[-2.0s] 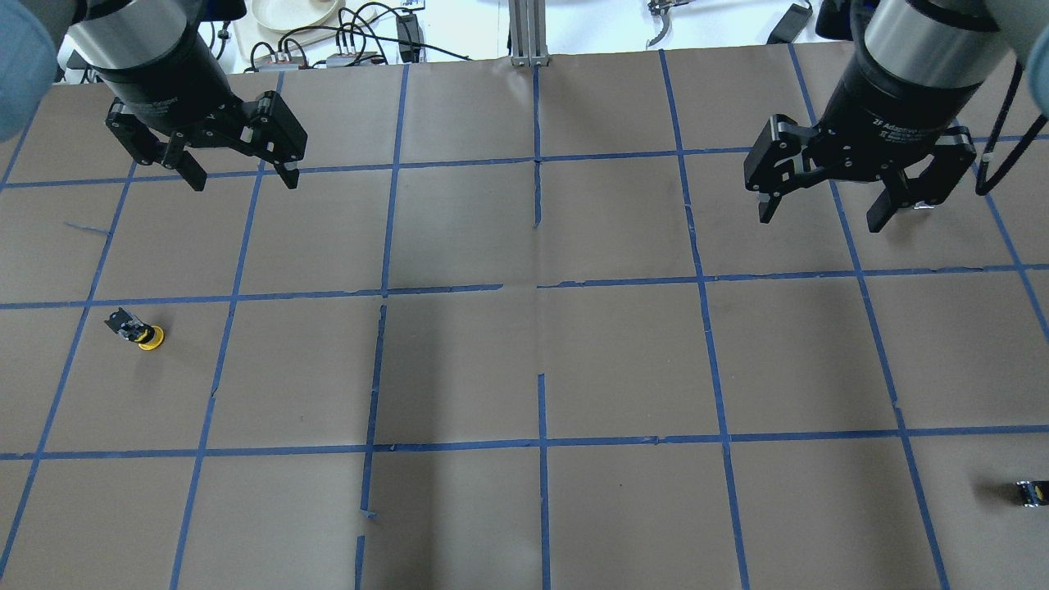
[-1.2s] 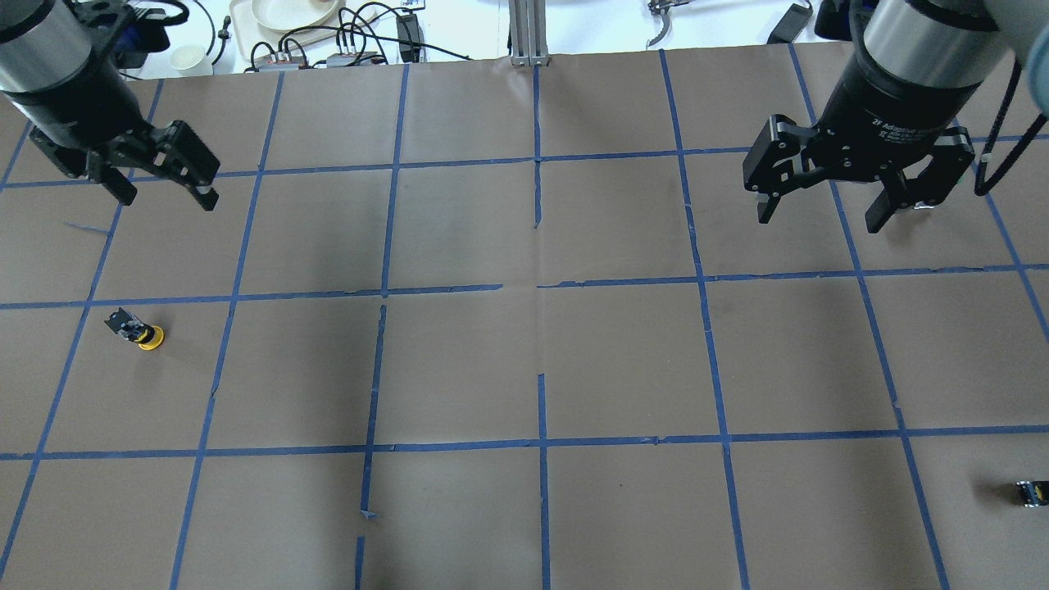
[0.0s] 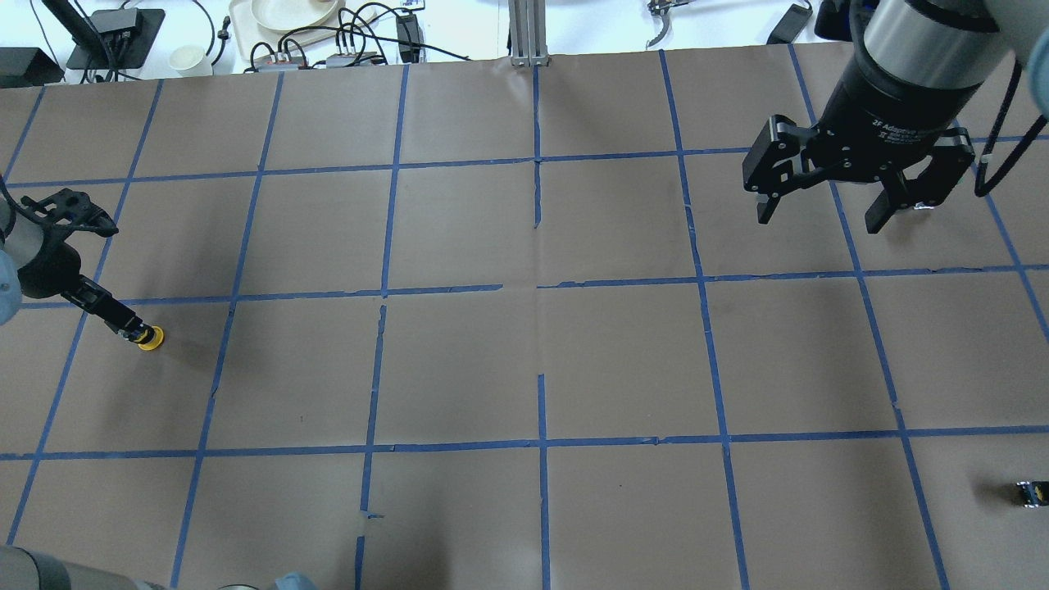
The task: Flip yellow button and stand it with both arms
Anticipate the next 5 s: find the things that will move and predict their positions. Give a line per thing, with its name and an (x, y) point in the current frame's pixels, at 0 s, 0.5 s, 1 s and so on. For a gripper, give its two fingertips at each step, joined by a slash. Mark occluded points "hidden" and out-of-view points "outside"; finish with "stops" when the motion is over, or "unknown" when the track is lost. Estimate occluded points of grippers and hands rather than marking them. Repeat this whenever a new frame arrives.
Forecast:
yellow push button: (136, 331) (136, 331) (136, 331) (148, 309) (258, 260) (369, 211) (479, 167) (539, 145) (552, 129) stops
robot's left gripper: (91, 296)/(133, 323) (110, 306)/(146, 334) (121, 314)/(143, 333) (128, 298)/(144, 312) (216, 257)/(233, 266) (353, 209)/(369, 206) (462, 161)/(475, 141) (530, 138)/(539, 107) (535, 131)/(542, 98) stops
robot's right gripper: (766, 217)/(866, 226) (764, 218)/(863, 227) (763, 218)/(862, 227) (761, 218)/(860, 227) (761, 217)/(860, 226) (757, 215)/(856, 225) (696, 187)/(784, 224) (651, 102)/(707, 185) (638, 56)/(672, 158) (580, 103)/(615, 206) (570, 92)/(602, 198)

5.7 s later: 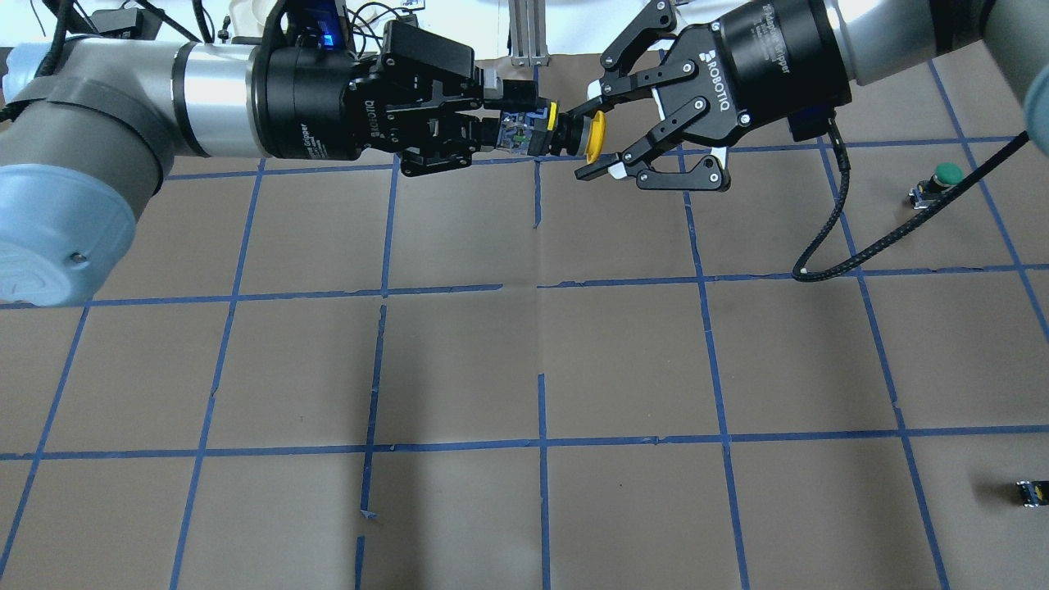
yellow push button: (551, 131) (555, 127) (598, 110) (732, 173) (812, 234) (880, 276) (926, 283) (972, 290) (995, 297) (985, 307) (976, 315)
robot's left gripper: (536, 127)/(542, 95) (525, 144)/(536, 78) (501, 148)/(516, 76) (401, 200)/(442, 160) (289, 217)/(356, 210) (206, 182)/(285, 195) (185, 171)/(275, 172) (180, 170)/(273, 163) (170, 179)/(265, 170) (156, 181)/(252, 170) (156, 199)/(253, 188)
robot's right gripper: (564, 122)/(581, 178) (566, 124)/(579, 169) (613, 108)/(625, 152) (740, 163)/(762, 196) (809, 233)/(838, 243) (870, 251)/(894, 239) (939, 268)/(951, 244) (972, 283)/(976, 257) (987, 298)/(990, 271) (978, 309)/(980, 283) (967, 317)/(969, 291)

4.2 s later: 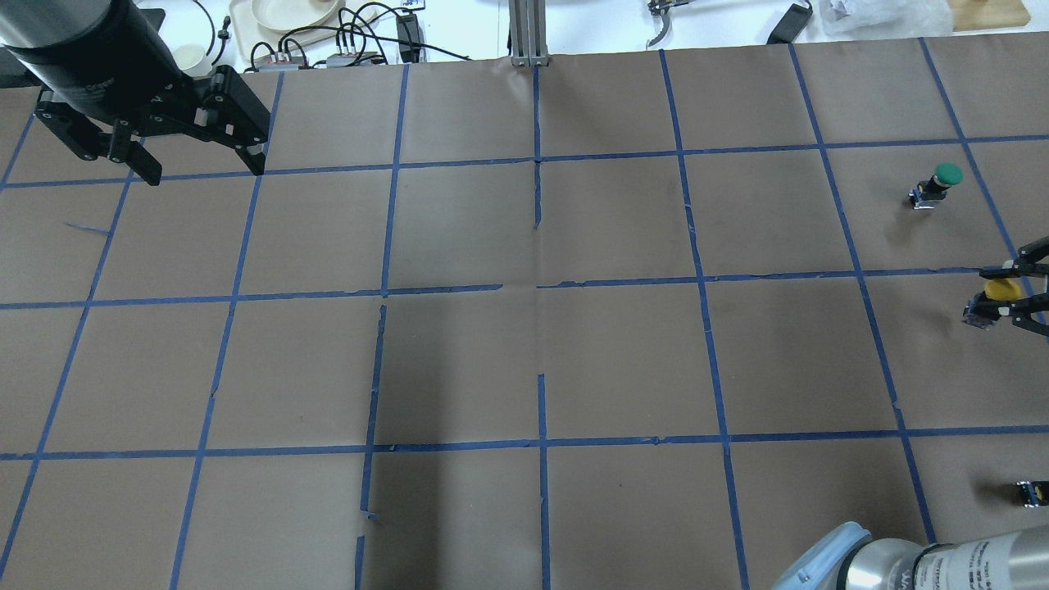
yellow push button: (992, 302) (979, 311) stops
robot's left gripper: (163, 177)/(258, 167) (155, 194)/(252, 183) stops
robot's right gripper: (983, 304)/(986, 277) (973, 313)/(975, 287) (968, 322)/(970, 286) (992, 326)/(1001, 266) (1018, 293)/(1043, 235) (950, 269)/(1008, 225) (879, 270)/(963, 258) (871, 274)/(973, 278) (782, 274)/(882, 277) (754, 279)/(851, 280) (755, 277)/(854, 277)

